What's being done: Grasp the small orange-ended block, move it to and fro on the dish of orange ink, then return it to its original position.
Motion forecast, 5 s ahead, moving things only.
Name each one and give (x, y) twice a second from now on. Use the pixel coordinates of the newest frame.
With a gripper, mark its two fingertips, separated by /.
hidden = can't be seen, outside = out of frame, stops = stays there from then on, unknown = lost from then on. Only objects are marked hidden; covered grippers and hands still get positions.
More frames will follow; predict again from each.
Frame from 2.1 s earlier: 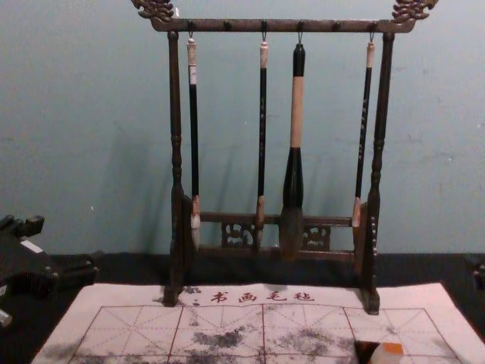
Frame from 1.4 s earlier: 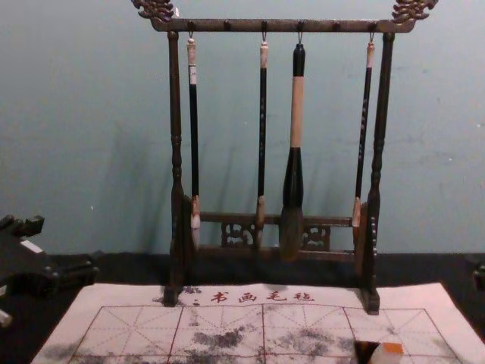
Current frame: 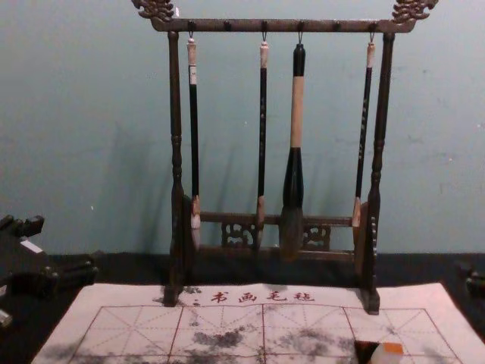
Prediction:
small orange-ended block: (384, 359) (384, 359) (384, 359) (384, 359) (384, 359) (384, 359) (384, 358) (384, 357) (384, 357) (380, 337) (375, 300)
robot's right gripper: (459, 267)/outside (449, 318)/(473, 259) outside/(433, 312) outside/(401, 310) outside/(380, 310) outside/(377, 308) outside/(375, 316) (373, 349)/(375, 331) (375, 345)/(376, 334) (371, 310)/(373, 301) (370, 284)/(372, 275)

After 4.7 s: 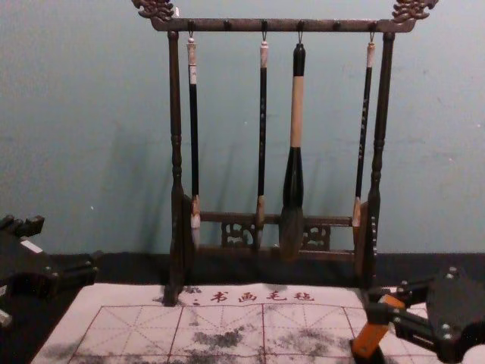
small orange-ended block: (377, 327) (373, 283) (314, 289) (283, 330) (274, 349) (275, 352) (281, 355) (287, 357) (295, 360) (293, 362) (279, 362)
robot's right gripper: (370, 304)/(372, 295) (363, 261)/(366, 252) (302, 268)/(305, 260) (266, 315)/(268, 305) (260, 336)/(262, 326) (259, 339)/(260, 329) (270, 346)/(271, 335) (272, 348)/(273, 337) (280, 353)/(281, 341) (276, 362)/(276, 351) outside/(260, 359)

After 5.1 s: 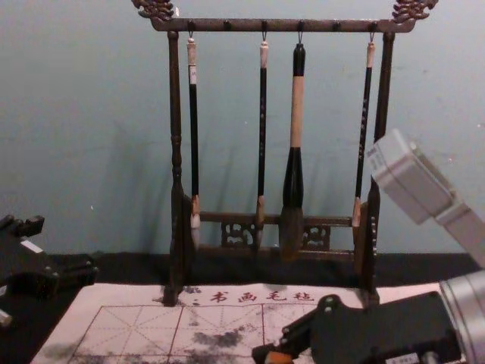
small orange-ended block: (276, 362) (255, 362) (250, 358) (269, 354) (283, 354) (286, 359) (278, 362) (259, 362) (247, 361) (257, 355) (272, 352)
robot's right gripper: outside/(256, 359) outside/(238, 353) (235, 348)/(236, 337) (253, 340)/(255, 330) (270, 342)/(271, 331) (271, 355)/(272, 344) outside/(261, 356) outside/(239, 361) (226, 360)/(227, 348) (238, 345)/(240, 334) (257, 338)/(259, 328)

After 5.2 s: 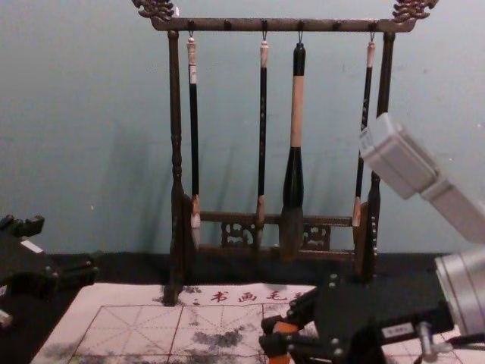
small orange-ended block: (280, 352) (289, 360) (283, 362) (262, 362) (252, 361) (250, 358) (262, 353) (268, 339) (300, 300) (339, 302) (379, 316)
robot's right gripper: (265, 340)/(267, 330) (272, 354)/(273, 343) outside/(263, 358) outside/(241, 359) (226, 362)/(228, 350) (233, 348)/(234, 338) (248, 342)/(249, 331) (253, 329)/(254, 318) (282, 280)/(284, 270) (351, 270)/(352, 261) (375, 293)/(376, 284)

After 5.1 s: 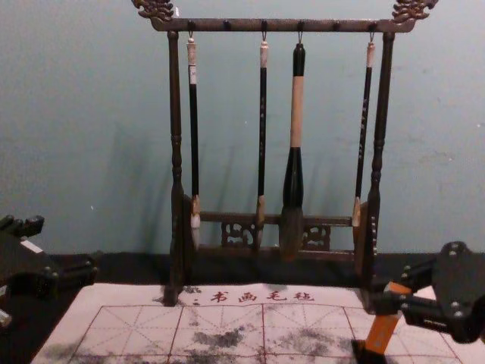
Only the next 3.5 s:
small orange-ended block: (386, 318) (381, 331) (375, 348) (373, 351) (375, 354) (383, 357) stops
robot's right gripper: (375, 297)/(376, 288) (369, 311)/(370, 302) (361, 331)/(362, 322) (360, 333)/(361, 323) (354, 345)/(360, 312) (350, 352)/(363, 293) (370, 246)/(413, 211) (422, 279)/(479, 258)

